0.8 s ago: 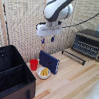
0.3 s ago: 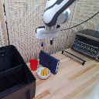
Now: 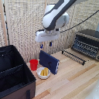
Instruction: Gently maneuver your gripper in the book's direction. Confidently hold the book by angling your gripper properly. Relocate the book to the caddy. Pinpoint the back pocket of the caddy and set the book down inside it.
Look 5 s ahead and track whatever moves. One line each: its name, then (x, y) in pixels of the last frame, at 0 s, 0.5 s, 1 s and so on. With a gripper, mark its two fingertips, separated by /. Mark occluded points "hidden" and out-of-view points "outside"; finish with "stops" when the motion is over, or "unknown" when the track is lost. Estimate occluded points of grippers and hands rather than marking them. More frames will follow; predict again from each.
dark blue book: (49, 62) (49, 62) (49, 62) (49, 62) (48, 63) (49, 61) (50, 54) (50, 47) (48, 42) (47, 36) (48, 32)
gripper: (50, 46)/(43, 47) (50, 51)/(43, 52) (50, 56)/(43, 58) (48, 57)/(42, 59) (46, 58)/(44, 58) (47, 57)/(45, 58) (49, 50)/(47, 50) (47, 41)/(45, 41) (48, 37)/(46, 37) (51, 32)/(49, 31) (53, 27)/(51, 26)

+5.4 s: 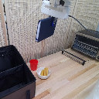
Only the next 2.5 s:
dark blue book: (46, 29) (40, 27) (32, 28) (22, 33) (12, 39) (5, 45)
gripper: (52, 25)/(50, 25) (47, 24)/(45, 23) (39, 25)/(37, 23) (30, 29)/(28, 27) (20, 34)/(18, 33) (11, 42)/(9, 40)

